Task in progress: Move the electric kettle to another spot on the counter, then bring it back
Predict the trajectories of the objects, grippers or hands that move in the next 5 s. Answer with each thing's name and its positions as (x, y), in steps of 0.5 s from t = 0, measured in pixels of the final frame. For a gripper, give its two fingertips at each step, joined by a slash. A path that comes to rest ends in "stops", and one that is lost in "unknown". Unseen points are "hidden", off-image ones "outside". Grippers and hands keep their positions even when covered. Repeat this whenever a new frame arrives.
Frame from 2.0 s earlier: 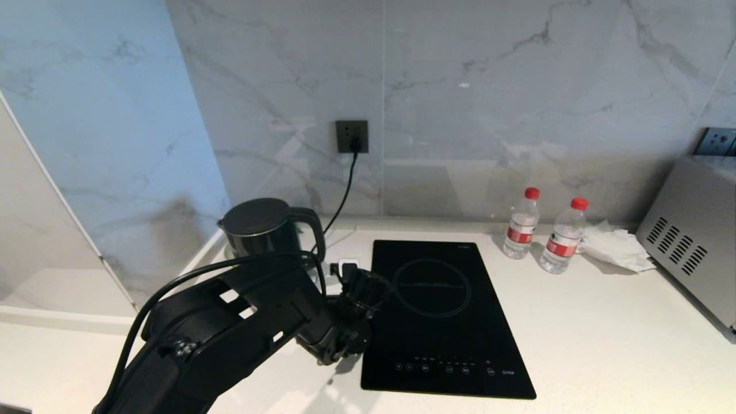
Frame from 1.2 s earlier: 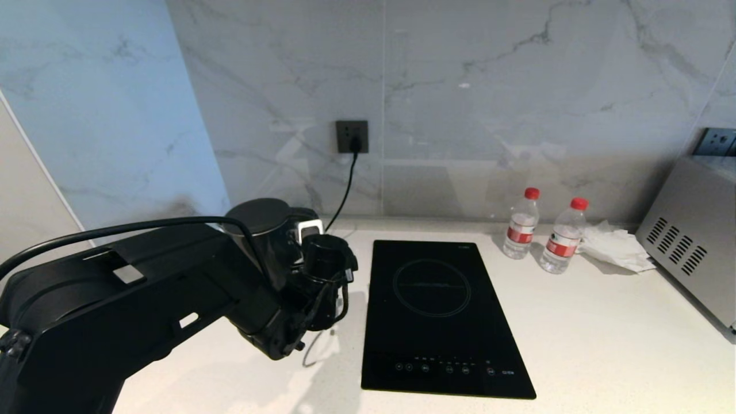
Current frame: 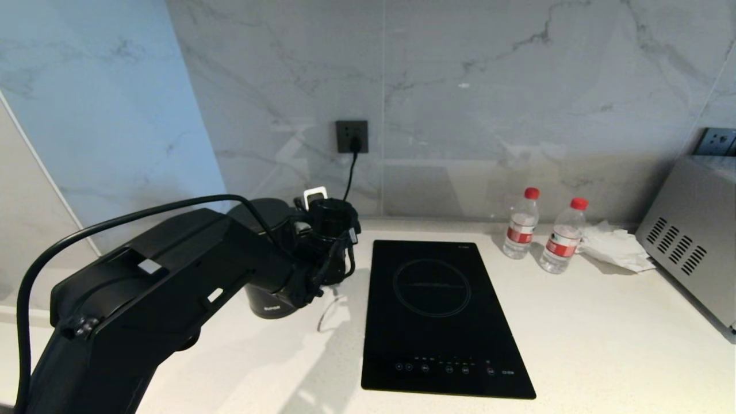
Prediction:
black electric kettle: (271, 258) (271, 258) (271, 258) (274, 256) (276, 250) (272, 241) (268, 232) (250, 238) (230, 246) (204, 256) (186, 273)
robot's left gripper: (305, 225)/(349, 213) (302, 223)/(344, 211) (309, 218)/(331, 212) (316, 216)/(325, 214) (316, 202)/(326, 199) (314, 195)/(324, 192) (308, 182)/(318, 179) (285, 179)/(296, 176) (271, 190)/(283, 186) (250, 200)/(262, 197) (234, 217)/(246, 214)

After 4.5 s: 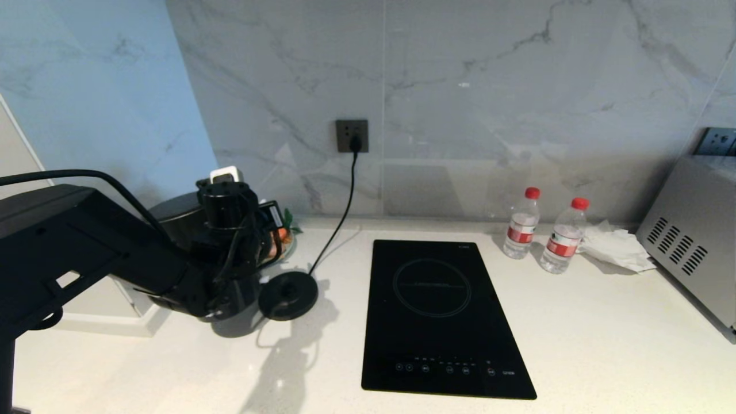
black electric kettle: (202, 256) (185, 274) (177, 290) (173, 305) (173, 310) (174, 310) (175, 312) (176, 315) (177, 317) (167, 319) (162, 320)
robot's left gripper: (249, 201)/(261, 198) (233, 219)/(245, 215) (218, 237)/(230, 233) (212, 268)/(224, 264) (212, 280)/(224, 276) (203, 283)/(238, 273) (189, 294)/(238, 280) (208, 295)/(261, 282) (217, 290)/(268, 278) (201, 293)/(253, 279) (197, 293)/(252, 278)

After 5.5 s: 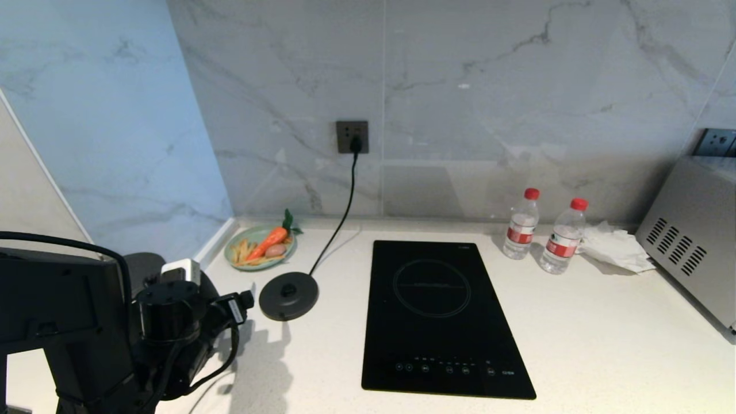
black electric kettle: (162, 320) (162, 319) (164, 312) (178, 284) stops
robot's left gripper: (195, 298)/(249, 281) (189, 307)/(245, 291) (187, 307)/(243, 290) (186, 304)/(243, 287) (158, 257)/(219, 242) (78, 221)/(156, 205) outside outside outside outside outside

